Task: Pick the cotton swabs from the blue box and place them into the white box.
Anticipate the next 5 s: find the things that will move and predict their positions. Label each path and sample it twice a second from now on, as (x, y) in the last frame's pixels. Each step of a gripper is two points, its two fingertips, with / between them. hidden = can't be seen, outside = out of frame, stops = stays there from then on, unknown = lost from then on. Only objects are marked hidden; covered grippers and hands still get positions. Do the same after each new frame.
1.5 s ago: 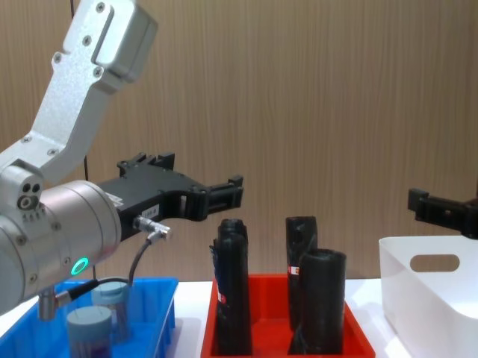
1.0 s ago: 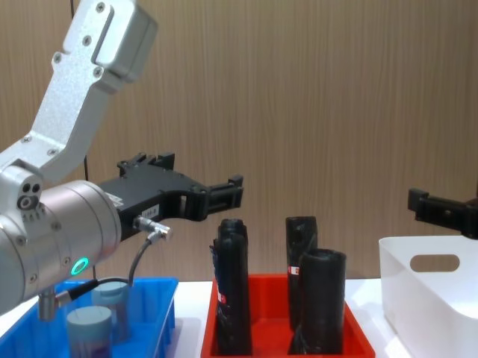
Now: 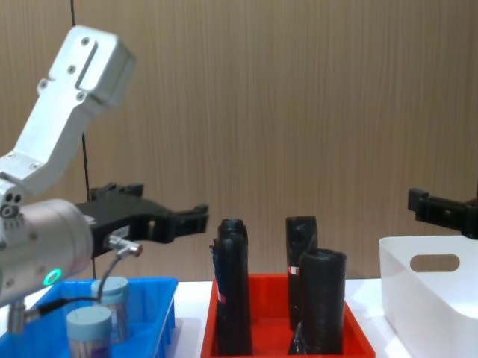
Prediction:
cotton swab jar with blue lid: (90, 339) (90, 339) (90, 339) (90, 339) (90, 339) (91, 338) (92, 337) (95, 321) (112, 290) (139, 257) (175, 244)
left gripper: (137, 192)/(202, 219) (94, 233)/(160, 252) (51, 273)/(117, 285) (50, 293)/(114, 304) (60, 308)/(119, 319) (70, 316)/(123, 327) (75, 320)/(120, 328) (79, 304)/(120, 310) (98, 270)/(137, 278) (126, 233)/(163, 244) (163, 217)/(197, 230)

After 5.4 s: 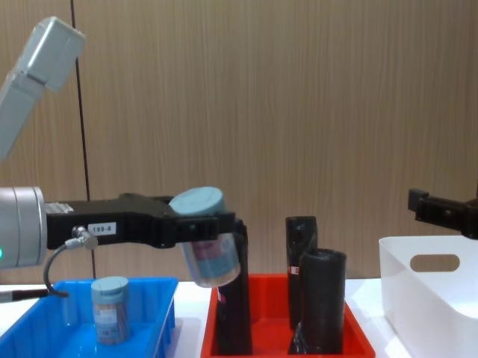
cotton swab jar with blue lid: (205, 236) (220, 233) (235, 229) stops
left gripper: (193, 209)/(226, 223) (206, 203)/(238, 217) (219, 197)/(250, 210) stops
right gripper: (415, 200)/(477, 188) (415, 201)/(477, 188) (414, 201)/(477, 189) (391, 212)/(452, 195) (363, 225)/(417, 204) (326, 245)/(369, 218) (293, 265)/(330, 232) (281, 262)/(318, 230) (263, 268)/(300, 235) (242, 270)/(282, 236) (223, 267)/(263, 235)

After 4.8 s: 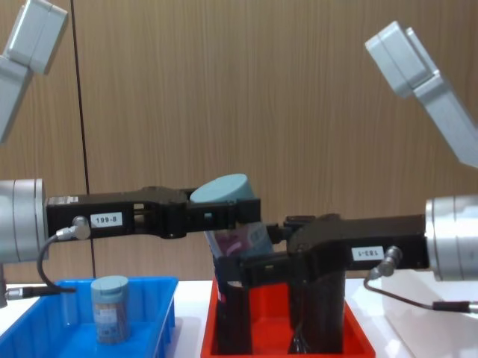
cotton swab jar with blue lid: (235, 229) (230, 231) (237, 229) (252, 226) (266, 223) (330, 212) (407, 200) (462, 208) hidden hidden hidden
left gripper: (219, 197)/(250, 210) (219, 197)/(250, 210) (219, 197)/(251, 211) (220, 196)/(252, 212) (220, 196)/(253, 213) (220, 196)/(253, 213) (220, 196)/(253, 213) (220, 196)/(253, 213) (220, 196)/(253, 213) (221, 197)/(255, 215) (220, 199)/(259, 219)
right gripper: (226, 268)/(270, 234) (217, 264)/(252, 236) (222, 260)/(253, 234) (237, 256)/(267, 230) (251, 252)/(280, 227) (314, 239)/(344, 217) (389, 222)/(421, 207) (451, 229)/(470, 215) (473, 250)/(477, 237) (471, 258)/(477, 244) (458, 257)/(477, 243)

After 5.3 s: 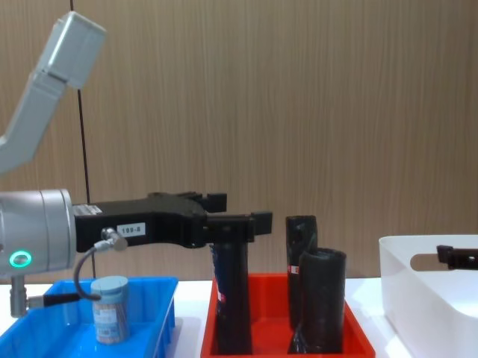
left gripper: (218, 202)/(264, 223) (211, 200)/(264, 222) (197, 187)/(255, 212) (183, 174)/(247, 202) (170, 163)/(239, 192) stops
right gripper: (444, 254)/(477, 239) (424, 239)/(477, 222) (421, 224)/(477, 209) (417, 209)/(477, 196) (415, 200)/(477, 188) (414, 201)/(477, 189) (394, 227)/(457, 214) (368, 252)/(422, 237) (342, 270)/(393, 254) (326, 282)/(375, 263) (315, 286)/(363, 268)

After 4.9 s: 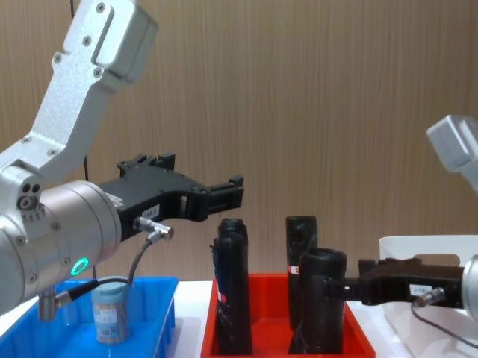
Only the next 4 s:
black garbage bag roll: (320, 305) (320, 305) (320, 303) (315, 289) (339, 231) (397, 192) (442, 188) (458, 227) (473, 267)
right gripper: (317, 286)/(366, 268) (305, 286)/(349, 269) (305, 278)/(337, 265) (305, 248)/(335, 236) (330, 187)/(361, 176) (388, 147)/(420, 138) (434, 140)/(462, 131) (449, 171)/(469, 162) (465, 201)/(477, 192)

